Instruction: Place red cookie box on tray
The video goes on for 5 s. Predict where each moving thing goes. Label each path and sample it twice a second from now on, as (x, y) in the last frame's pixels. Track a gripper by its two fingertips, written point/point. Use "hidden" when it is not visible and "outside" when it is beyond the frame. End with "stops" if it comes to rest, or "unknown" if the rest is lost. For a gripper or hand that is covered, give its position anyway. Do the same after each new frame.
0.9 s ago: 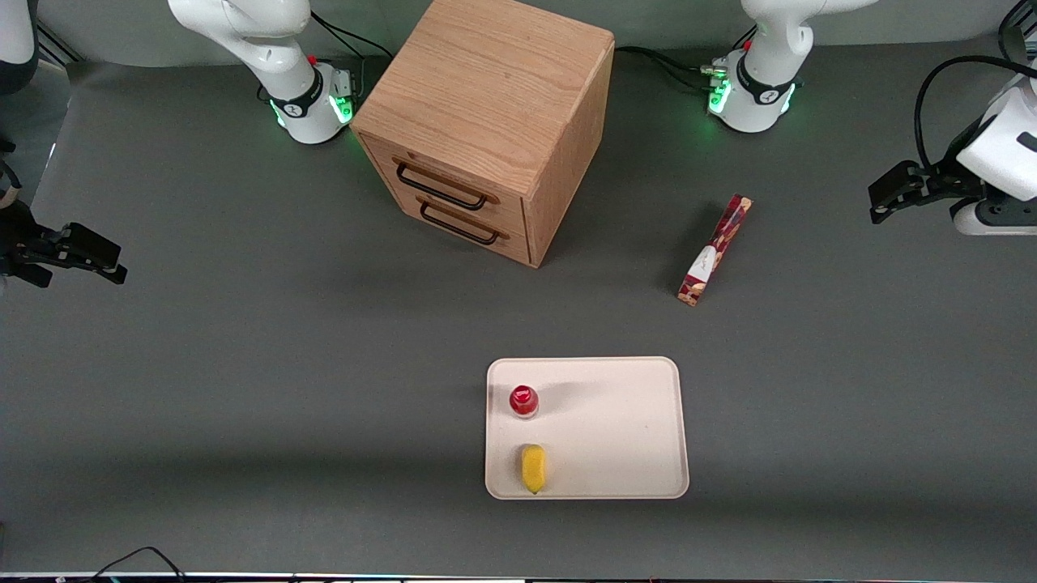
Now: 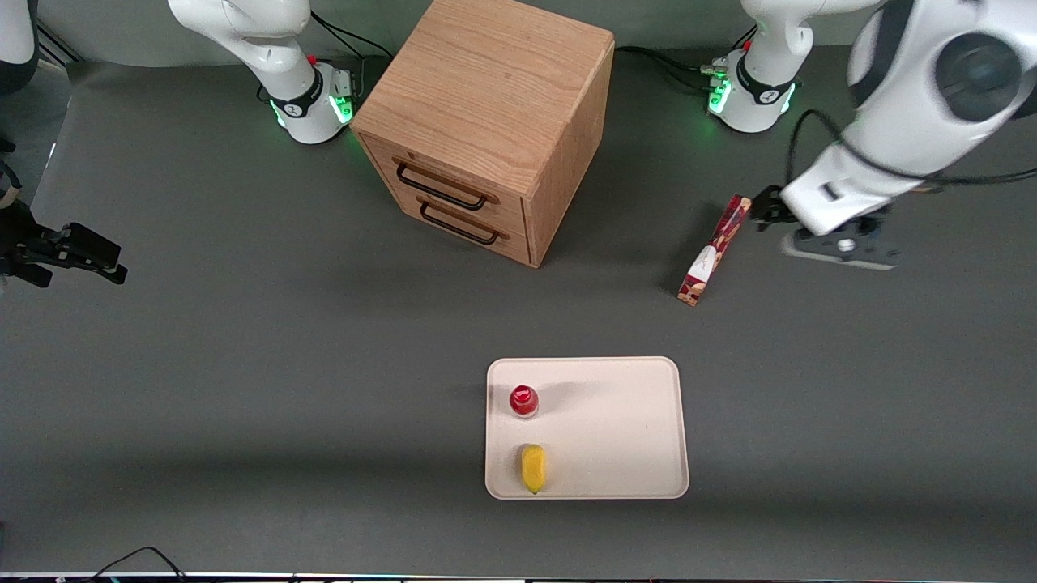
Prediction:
red cookie box: (715, 251) (715, 251) (715, 251) (715, 251) (715, 251) (719, 253) (722, 277) (723, 310) (724, 344) (693, 394) (676, 409)
gripper: (757, 227)/(817, 236) (710, 235)/(756, 253) (695, 233)/(736, 252) (686, 238)/(725, 257) (692, 238)/(722, 252) (714, 248)/(716, 249) (728, 256)/(730, 256) (747, 274)/(750, 275) (750, 330)/(753, 331) (680, 400)/(683, 400) (668, 412)/(671, 413)

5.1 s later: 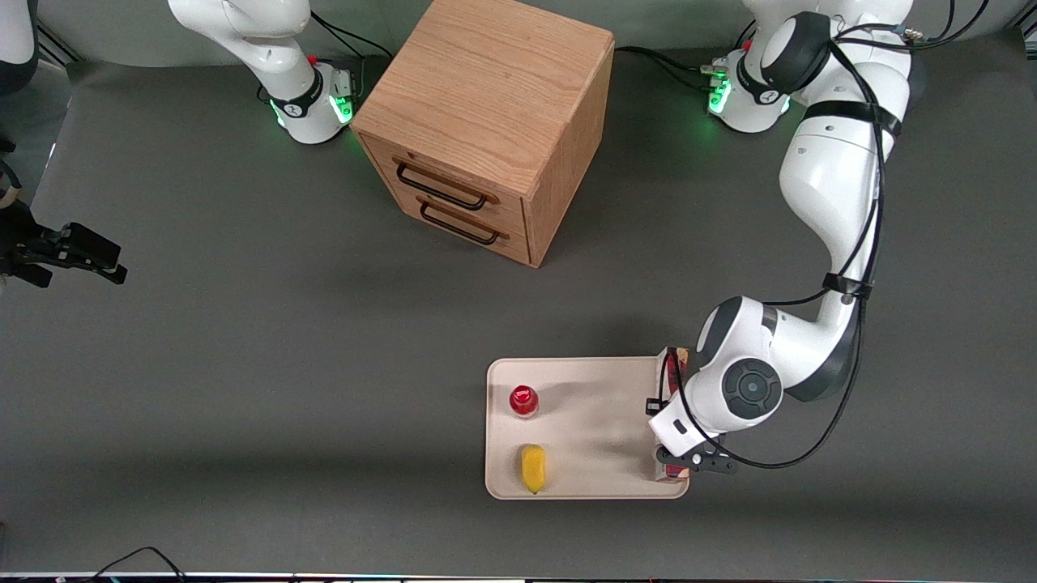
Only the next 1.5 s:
gripper: (671, 414)/(673, 415) (661, 416)/(681, 418) (674, 424)/(726, 429) (800, 347)/(863, 346)

